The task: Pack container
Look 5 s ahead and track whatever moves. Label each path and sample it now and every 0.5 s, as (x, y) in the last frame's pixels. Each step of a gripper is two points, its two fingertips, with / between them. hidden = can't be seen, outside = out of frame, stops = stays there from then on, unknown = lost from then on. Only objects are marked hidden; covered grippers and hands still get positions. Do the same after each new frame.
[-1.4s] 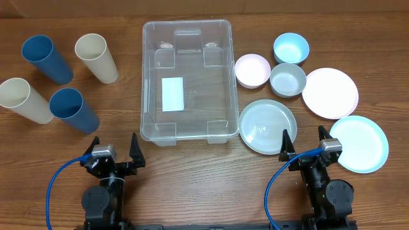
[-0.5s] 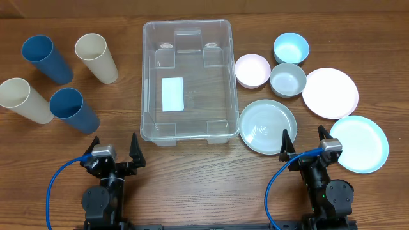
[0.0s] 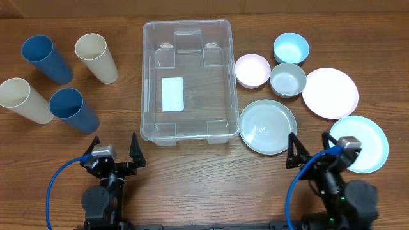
grey plate: (268, 127) (268, 127) (268, 127) (268, 127) (267, 125) (266, 125) (268, 121) (276, 108) (264, 87) (218, 85) (192, 101)
robot's right gripper: (290, 135)/(322, 134) (279, 118)/(311, 125) (272, 118)/(298, 130) (277, 130)/(302, 146) (279, 138)/(294, 148) (286, 142)/(286, 142) (290, 138)/(290, 138) (302, 126)/(302, 126) (308, 93)/(308, 94) (240, 87)/(240, 87) (222, 98)/(222, 98)

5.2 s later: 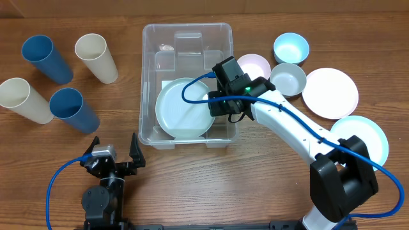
grey plate: (186, 108) (188, 110) (191, 112) stops
robot's right gripper: (216, 106)/(216, 106) (211, 107)/(221, 105) (212, 93)/(224, 91) (319, 67)/(338, 78) (312, 103)/(326, 115) (307, 103)/(321, 115) (307, 104)/(321, 115) (316, 104)/(330, 116) (317, 107)/(329, 121) (308, 110)/(317, 125) (311, 105)/(316, 119)

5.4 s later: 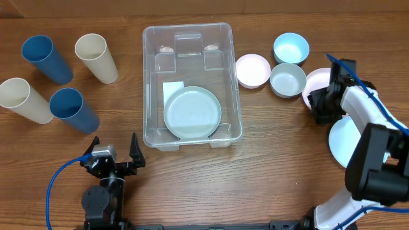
pink plate: (330, 93) (309, 86) (314, 83) (310, 38) (221, 70) (201, 99) (197, 111) stops
grey bowl: (288, 80) (261, 92) (255, 96) stops
pink bowl: (253, 71) (245, 63) (245, 63) (245, 63) hidden hidden (245, 63) stops
light blue bowl: (291, 49) (282, 41) (280, 39) stops
robot's right gripper: (312, 106)/(317, 118) (317, 111)/(317, 111) (326, 106)/(326, 106) (330, 58)/(330, 58) (255, 75)/(255, 75) (231, 97)/(231, 97) (212, 108)/(226, 106) (217, 97)/(235, 95) (307, 87)/(323, 98) (332, 105)/(344, 120) (378, 138)/(386, 156)

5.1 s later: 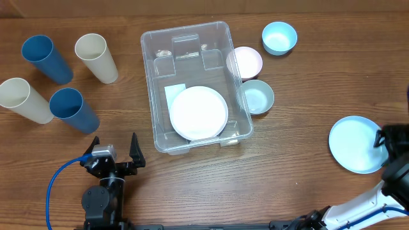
light blue plate: (359, 144) (359, 144) (360, 125) (338, 87) (292, 58) (210, 92) (201, 107) (200, 112) (201, 113) (199, 113) (189, 114)
robot's right gripper: (376, 150)/(384, 167) (377, 161)/(383, 174) (369, 151)/(369, 151) (362, 101)/(362, 101) (312, 68)/(312, 68) (241, 91)/(241, 91) (229, 104)/(229, 104) (219, 112)/(227, 110) (251, 80)/(261, 81) (265, 109)/(273, 109) (238, 107)/(245, 108)

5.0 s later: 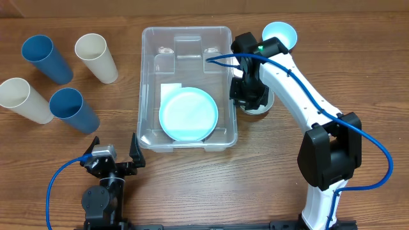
grey bowl: (256, 96) (256, 97) (256, 97) (267, 95) (234, 56) (205, 52) (198, 61) (199, 65) (200, 69) stops
robot's right gripper: (238, 107)/(245, 108) (275, 86)/(287, 92) (271, 103)/(281, 107) (282, 103)/(282, 103) (251, 59)/(251, 59) (224, 54)/(224, 54) (215, 60)/(219, 60) (211, 61)/(219, 60) (285, 33)/(295, 37) (265, 65)/(271, 68) (260, 66)/(263, 67)

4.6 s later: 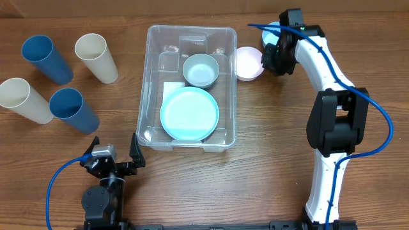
pink bowl: (247, 63) (245, 63) (249, 62) (256, 49) (233, 37) (199, 57) (198, 68) stops
robot's right gripper: (264, 67)/(270, 69) (261, 66)/(262, 66) (265, 70)/(265, 70) (285, 51)/(285, 51) (241, 39)/(241, 39) (219, 56)/(219, 56) (214, 64)/(221, 64) (274, 24)/(286, 27) (287, 39)/(296, 44) (282, 50)/(290, 53) (290, 56)/(290, 56)

